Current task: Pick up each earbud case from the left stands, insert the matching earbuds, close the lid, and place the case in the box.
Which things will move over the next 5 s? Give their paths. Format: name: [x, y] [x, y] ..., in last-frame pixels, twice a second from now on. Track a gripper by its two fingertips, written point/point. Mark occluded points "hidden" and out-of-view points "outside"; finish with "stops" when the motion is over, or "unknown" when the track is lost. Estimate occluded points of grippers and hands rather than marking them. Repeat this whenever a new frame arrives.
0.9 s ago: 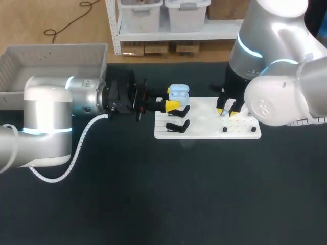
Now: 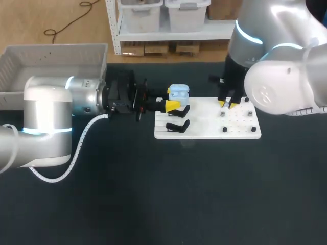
light blue earbud: [226, 105] [217, 88] [203, 80] [191, 82] [187, 84] [183, 86] [179, 88] [177, 90] [176, 90] [175, 91] [175, 94]
robot's right gripper: [224, 106]/[229, 107] [219, 89]/[225, 90] [199, 81]/[205, 81] [186, 85]/[192, 84] [184, 87]/[190, 86] [177, 89]/[183, 87] [175, 91]/[181, 89] [174, 91]/[179, 90] [173, 92]/[179, 90] [172, 94]/[177, 92] [165, 80]/[191, 75]

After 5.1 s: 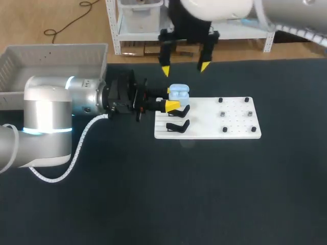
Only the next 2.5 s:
light blue earbud case: [179, 95] [179, 95] [178, 95] [176, 95] [151, 73] [85, 46]
robot's left gripper: [180, 96]/[180, 103] [180, 96]/[180, 103] [180, 96]/[180, 103] [178, 93]/[177, 99] [152, 73]/[152, 78] [83, 48]/[87, 51]
robot's right gripper: [169, 74]/[199, 71] [181, 79]/[212, 80] [180, 89]/[212, 87] [181, 66]/[215, 63] [193, 79]/[226, 74] [195, 82]/[229, 77]

